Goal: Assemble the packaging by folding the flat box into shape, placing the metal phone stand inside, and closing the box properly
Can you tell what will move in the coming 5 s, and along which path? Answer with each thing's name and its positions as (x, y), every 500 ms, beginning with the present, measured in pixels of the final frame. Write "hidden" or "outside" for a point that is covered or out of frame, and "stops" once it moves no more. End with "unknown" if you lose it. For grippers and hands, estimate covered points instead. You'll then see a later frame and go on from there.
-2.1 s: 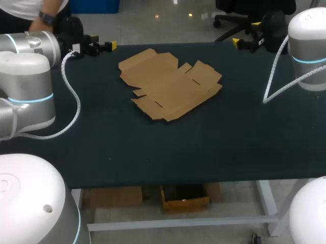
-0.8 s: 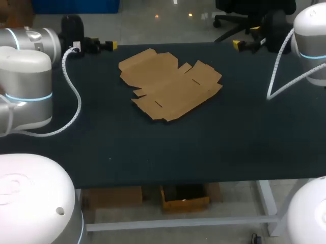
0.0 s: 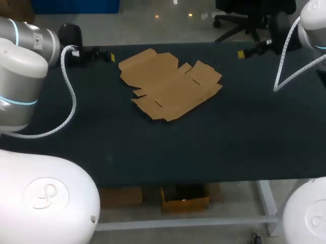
robot's left gripper: (101, 59) (100, 61) (102, 62) (109, 69) (114, 73) (118, 77) (119, 80) (120, 81) (118, 83) (117, 85) (118, 89)
robot's right gripper: (250, 51) (253, 51) (250, 54) (244, 55) (236, 60) (226, 65) (222, 69) (217, 73) (214, 74) (218, 75) (223, 83)

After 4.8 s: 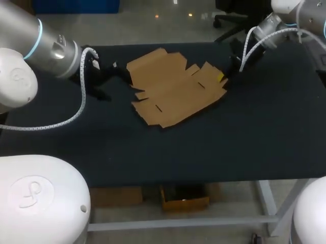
flat brown cardboard box: (174, 88) (175, 92) (176, 96) (177, 99) (177, 99) (177, 99) (177, 99) (179, 99) (180, 101) (178, 106) (179, 108)
robot's left gripper: (118, 88) (118, 89) (117, 89) (117, 90) (119, 88) (124, 93) (127, 96) (125, 98) (124, 101) (122, 104) (120, 104)
robot's right gripper: (222, 79) (225, 88) (229, 94) (238, 87) (237, 88) (231, 88) (222, 88) (217, 92) (222, 96) (221, 105) (224, 111)

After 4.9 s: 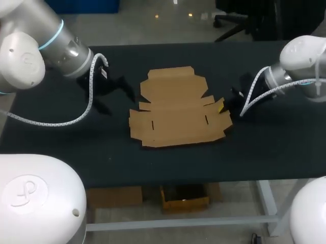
flat brown cardboard box: (179, 108) (179, 109) (179, 109) (178, 109) (178, 113) (179, 116) (180, 119) stops
robot's left gripper: (120, 104) (120, 105) (121, 106) (122, 106) (120, 107) (120, 108) (120, 108) (117, 104) (113, 96) (113, 91) (115, 90)
robot's right gripper: (223, 111) (228, 113) (226, 110) (224, 114) (226, 118) (227, 122) (228, 126) (239, 117) (249, 102) (248, 96) (245, 96)

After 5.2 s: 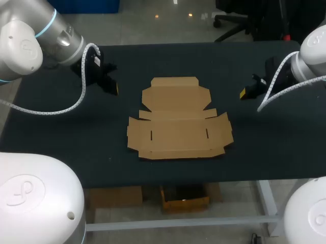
robot's left gripper: (115, 90) (116, 90) (119, 97) (125, 100) (128, 104) (130, 105) (130, 107) (133, 110) (134, 112) (136, 113) (136, 114)
robot's right gripper: (245, 96) (239, 96) (234, 99) (229, 104) (228, 108) (225, 109) (223, 110) (222, 111) (221, 112) (220, 113) (219, 113)

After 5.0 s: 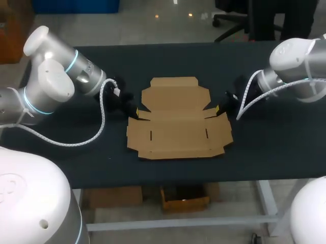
robot's left gripper: (136, 114) (137, 114) (138, 113) (138, 113) (140, 112) (144, 112) (146, 112) (150, 111) (151, 112) (154, 114) (155, 117)
robot's right gripper: (219, 113) (218, 113) (218, 111) (217, 111) (216, 111) (216, 111) (213, 110) (210, 110) (206, 111) (204, 112) (203, 114)

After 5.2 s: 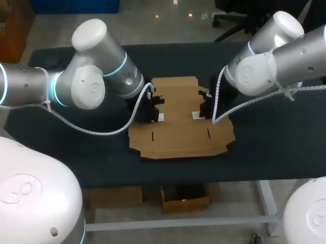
robot's left gripper: (155, 117) (155, 115) (147, 110) (137, 108) (128, 106) (124, 115) (125, 130) (123, 142) (123, 144) (124, 144) (127, 150)
robot's right gripper: (203, 114) (206, 112) (217, 112) (226, 111) (238, 109) (250, 120) (259, 136) (261, 147) (260, 148) (256, 148) (246, 146)

